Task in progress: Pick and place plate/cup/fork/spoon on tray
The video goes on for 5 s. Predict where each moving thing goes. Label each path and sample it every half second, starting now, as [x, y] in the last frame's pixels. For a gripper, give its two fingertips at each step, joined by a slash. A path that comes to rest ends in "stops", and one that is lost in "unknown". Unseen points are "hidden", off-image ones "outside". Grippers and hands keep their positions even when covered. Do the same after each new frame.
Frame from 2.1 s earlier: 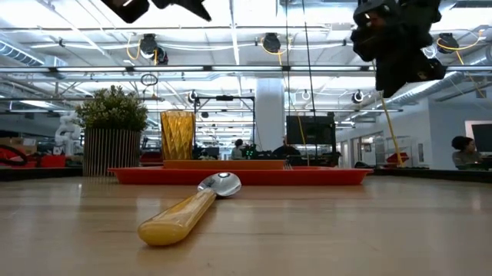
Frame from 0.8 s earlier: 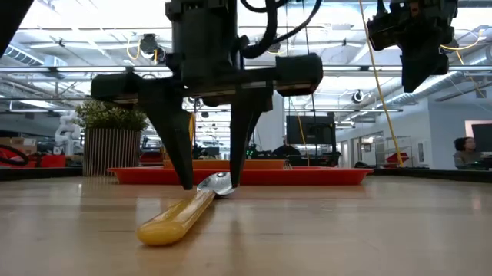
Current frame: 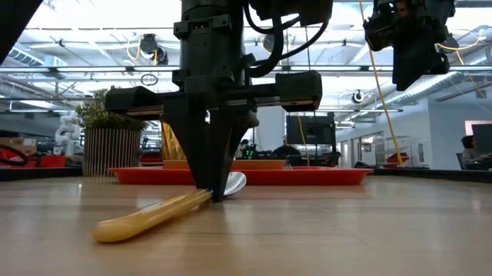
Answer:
spoon with yellow handle: [172, 207] [251, 133] [325, 71] [357, 31] [365, 17] [367, 14] hidden hidden hidden hidden hidden
robot's left gripper: [214, 202]/[218, 202] [254, 124]/[257, 123] [314, 66]/[315, 64] [337, 33]/[338, 31] [343, 18]/[344, 16] [347, 11]/[349, 7] outside outside outside outside outside
robot's right gripper: [396, 83]/[400, 89] [413, 45]/[415, 54] outside/[383, 10] outside/[376, 27] [370, 12]/[370, 32] [371, 30]/[372, 32] outside outside outside outside outside

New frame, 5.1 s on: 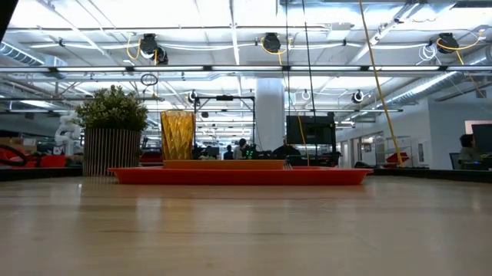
robot's left gripper: outside outside outside outside outside [291, 8]/[293, 7] [290, 9]/[293, 8] [290, 10]/[293, 9] stops

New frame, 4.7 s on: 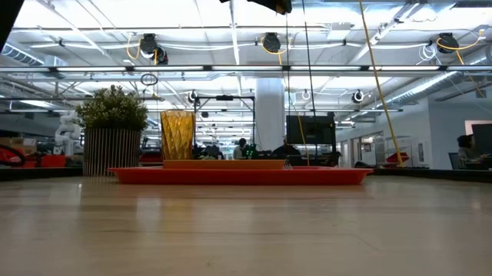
spoon with yellow handle: [281, 4] [285, 5] [289, 6] [295, 8] [304, 58] [313, 109] [319, 143] [321, 159] [322, 164] stops
robot's left gripper: [287, 11]/[289, 10] [287, 10]/[290, 10] [280, 2]/outside outside outside outside [178, 18]/[184, 15] [178, 23]/[184, 20] stops
robot's right gripper: outside outside outside outside/[298, 3] [290, 61]/[292, 64] [287, 107]/[291, 110] [309, 145]/[313, 146] [315, 161]/[318, 161] [327, 172]/[331, 173] [317, 171]/[322, 172] [318, 171]/[323, 172]

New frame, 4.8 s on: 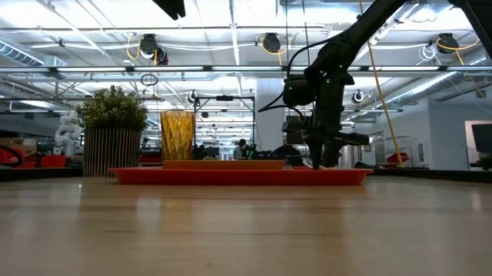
robot's left gripper: [178, 23]/[184, 20] [178, 23]/[184, 20] [178, 23]/[184, 20] [173, 15]/[178, 10] [169, 6]/[170, 3] [163, 5]/[163, 4] outside outside [184, 9]/[184, 9] [187, 27]/[187, 27] [182, 32]/[182, 32]
robot's right gripper: [318, 171]/[323, 172] [318, 171]/[323, 172] [314, 170]/[326, 172] [304, 126]/[317, 132] [301, 61]/[308, 70] [317, 15]/[317, 15] outside outside [348, 9]/[348, 9] [346, 31]/[346, 31] [352, 35]/[352, 35]

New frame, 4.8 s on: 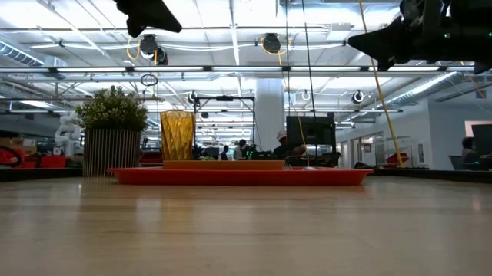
robot's left gripper: [182, 32]/[182, 32] [182, 32]/[182, 31] [183, 39]/[183, 39] [183, 40]/[183, 40] [183, 40]/[183, 40] [183, 40]/[183, 40] [183, 40]/[183, 40] [183, 40]/[183, 40] [183, 40]/[183, 40] [177, 54]/[177, 54] [142, 79]/[142, 79]
robot's right gripper: [348, 39]/[348, 39] [358, 36]/[358, 36] [363, 47]/[363, 47] [363, 51]/[363, 51] [373, 51]/[373, 51] [379, 59]/[379, 59] [389, 70]/[389, 70] [393, 74]/[393, 74] [391, 73]/[391, 73] [389, 57]/[389, 57] [389, 57]/[389, 57]

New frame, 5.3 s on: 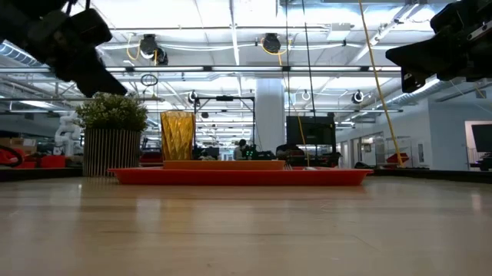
robot's left gripper: [127, 91]/[127, 91] [114, 112]/[114, 112] [119, 88]/[119, 88] [120, 66]/[120, 66] [119, 65]/[119, 65] [121, 73]/[120, 71] stops

